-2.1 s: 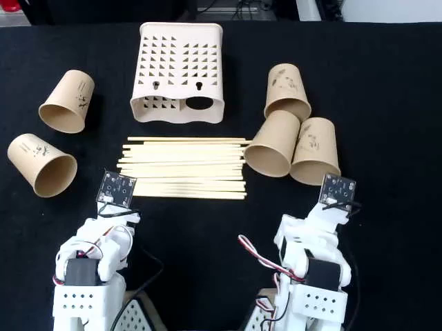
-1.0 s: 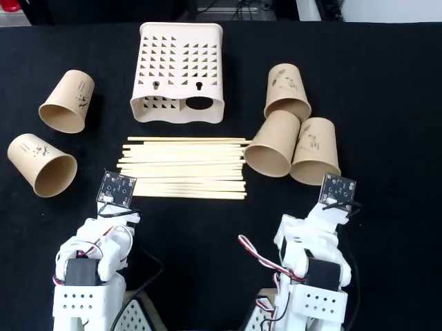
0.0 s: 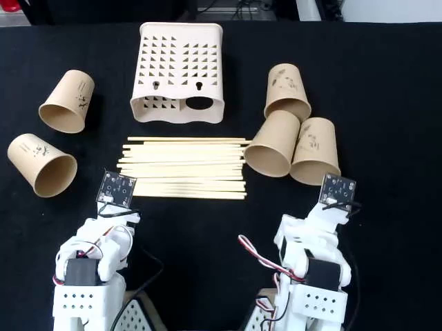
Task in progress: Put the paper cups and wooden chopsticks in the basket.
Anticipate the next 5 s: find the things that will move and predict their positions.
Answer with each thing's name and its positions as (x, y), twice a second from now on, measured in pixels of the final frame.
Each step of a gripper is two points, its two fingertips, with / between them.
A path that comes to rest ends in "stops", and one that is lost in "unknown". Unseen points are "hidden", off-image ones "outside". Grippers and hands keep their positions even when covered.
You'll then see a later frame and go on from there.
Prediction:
beige plastic basket: (178, 73) (178, 73) (178, 73) (178, 73) (178, 73) (178, 73) (178, 73) (178, 71) (179, 77) (180, 83) (178, 89)
wooden chopstick: (187, 139) (187, 139) (187, 139) (187, 139) (187, 139) (187, 139) (187, 139) (186, 138) (188, 141) (190, 144) (193, 152)
right gripper: (318, 226)/(312, 226) (318, 226)/(312, 226) (318, 226)/(312, 226) (314, 218)/(307, 219) (298, 171)/(285, 189) (274, 112)/(255, 151) (251, 95)/(231, 128) (233, 78)/(211, 106) (229, 86)/(212, 105) (225, 93)/(213, 105) (222, 95)/(213, 100)

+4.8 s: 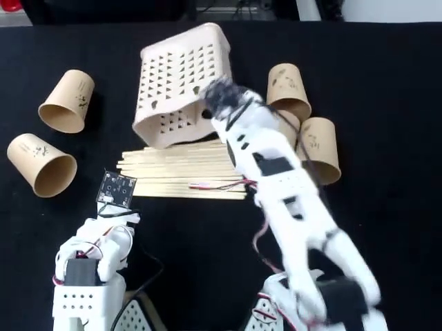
beige plastic basket: (181, 87) (175, 91) (168, 96) (170, 98) (173, 94) stops
brown paper cup: (273, 144) (273, 144) (273, 144) (273, 144) (273, 144) (273, 144) (273, 144) (273, 144) (272, 144) (268, 144) (263, 142)
wooden chopstick: (191, 146) (198, 162) (204, 177) (206, 180) stops
right gripper: (222, 98)/(213, 104) (221, 90)/(212, 95) (220, 83)/(210, 86) (225, 82)/(215, 84) (240, 77)/(217, 81) (283, 73)/(247, 104) (275, 146)/(254, 182) (299, 137)/(270, 168) (296, 122)/(272, 155) (291, 122)/(274, 147) (286, 132)/(276, 143)

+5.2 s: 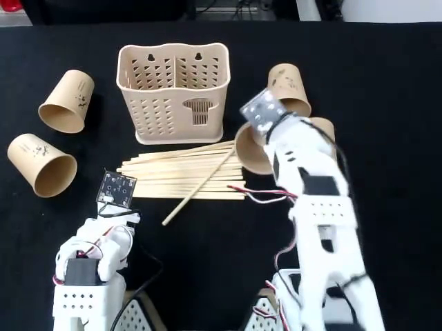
brown paper cup: (261, 142) (258, 115) (215, 57) (198, 51) (198, 68) (199, 77) stops
brown paper cup: (316, 152) hidden hidden (314, 152) (314, 152) (314, 152) (314, 152) (314, 152) (314, 153) (310, 157) (305, 160)
right gripper: (285, 137)/(277, 141) (285, 108)/(277, 111) (243, 46)/(233, 47) (225, 48)/(216, 50) (231, 57)/(216, 60) (253, 52)/(224, 61) (299, 70)/(263, 88) (349, 144)/(311, 171) (340, 155)/(315, 176) (331, 157)/(319, 165) (328, 158)/(320, 163)

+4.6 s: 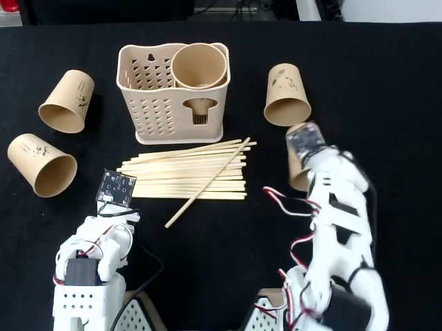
brown paper cup: (309, 158) (303, 160) (283, 139) (243, 90) (213, 69) (204, 73) (200, 72) stops
right gripper: (329, 157)/(320, 163) (328, 159)/(320, 163) (312, 135)/(304, 138) (273, 83)/(264, 86) (240, 62)/(231, 65) (230, 65)/(221, 68) (237, 60)/(219, 66) (259, 47)/(230, 58) (301, 67)/(265, 88) (327, 118)/(291, 146) (320, 121)/(293, 140)

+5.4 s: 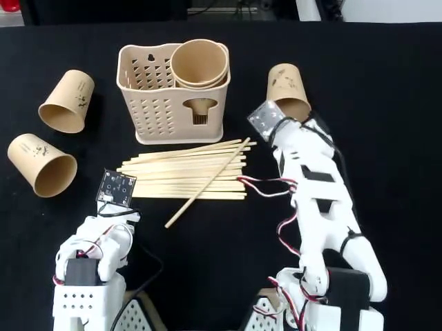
brown paper cup: (287, 96) (286, 98) (285, 100) (285, 101) (293, 111) (272, 103) (244, 90) (211, 70) (200, 61) (198, 52) (197, 48)
right gripper: (312, 110)/(293, 123) (310, 107)/(294, 117) (307, 103)/(295, 110) (305, 99)/(296, 104) (318, 105)/(310, 109) (301, 88)/(293, 92) (278, 66)/(268, 69) (243, 50)/(233, 52) (229, 45)/(220, 46) (227, 36)/(217, 37) (224, 32)/(214, 33)

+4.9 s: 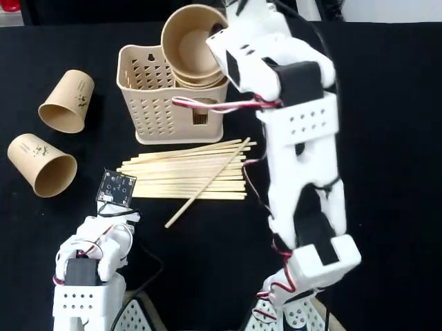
brown paper cup: (197, 46) (196, 59) (198, 58) hidden hidden (199, 67) stops
brown paper cup: (67, 102) (67, 102) (67, 102) (67, 102) (67, 102) (67, 102) (67, 102) (67, 102) (67, 102) (67, 102) (58, 98)
left gripper: (114, 224)/(109, 224) (114, 224)/(109, 224) (114, 224)/(109, 224) (114, 224)/(109, 224) (114, 224)/(109, 224) (114, 224)/(109, 224) (109, 221)/(103, 221) (64, 170)/(51, 191) (57, 131)/(40, 154) (62, 99)/(42, 118) (61, 92)/(45, 105)
right gripper: (224, 28)/(215, 29) (222, 46)/(213, 48) (233, 32)/(211, 36) (190, 24)/(162, 33) (184, 22)/(155, 31) (245, 59)/(215, 79) (316, 165)/(298, 179) (315, 187)/(304, 194) (307, 192)/(299, 197) (303, 197)/(296, 201) (301, 200)/(294, 203)

